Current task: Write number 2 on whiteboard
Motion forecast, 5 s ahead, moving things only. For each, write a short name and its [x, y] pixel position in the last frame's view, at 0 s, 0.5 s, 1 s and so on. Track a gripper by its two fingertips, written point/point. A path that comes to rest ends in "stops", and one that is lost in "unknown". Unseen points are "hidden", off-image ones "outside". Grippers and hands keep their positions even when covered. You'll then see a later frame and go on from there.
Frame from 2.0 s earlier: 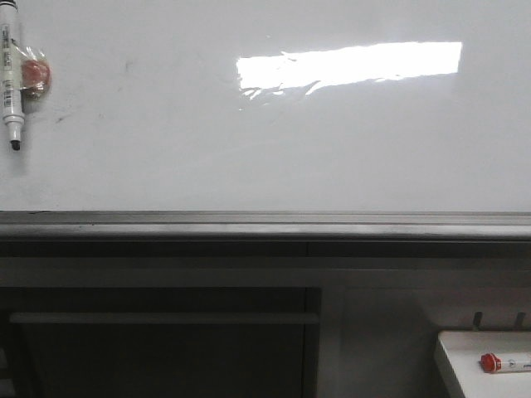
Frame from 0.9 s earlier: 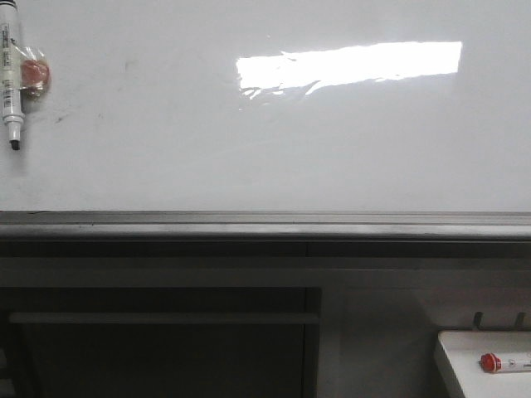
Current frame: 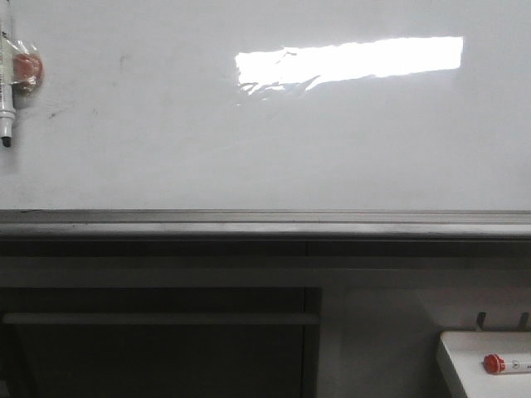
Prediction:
black marker with taped red magnet: [10, 70] [17, 69] [12, 70] hidden hidden hidden [71, 2] [72, 3] [80, 2] [117, 5] [165, 4]
left gripper: outside outside [7, 78]/[1, 66] [23, 60]/[22, 45] [40, 41]/[43, 24] [56, 23]/[64, 3] [52, 28]/[60, 7] [49, 31]/[55, 10] [56, 16]/[55, 1] outside outside

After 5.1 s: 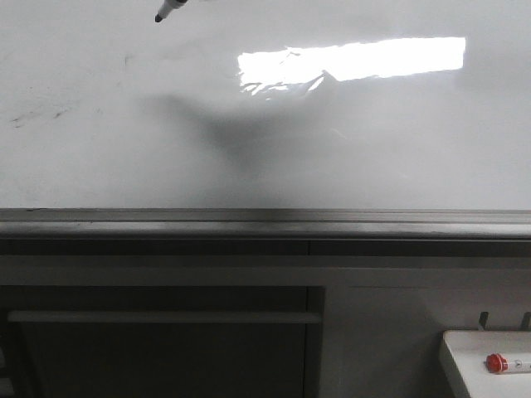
black marker with taped red magnet: [174, 4] [221, 8] [242, 23] [272, 6] [329, 32] [289, 88] [344, 100] [480, 61] [469, 5] hidden hidden
right gripper: outside [212, 13]/[224, 11] [231, 29]/[244, 27] outside [331, 40]/[345, 41] [276, 91]/[291, 88] [330, 104]/[345, 101] [465, 79]/[481, 80] outside outside outside

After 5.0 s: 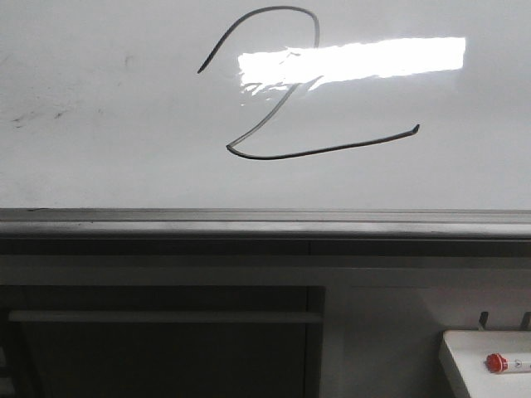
black marker with taped red magnet: hidden hidden hidden hidden hidden hidden [109, 25] [113, 37] stops
left gripper: outside outside outside outside outside outside [127, 60]/[91, 65] [148, 61]/[104, 73] outside outside outside

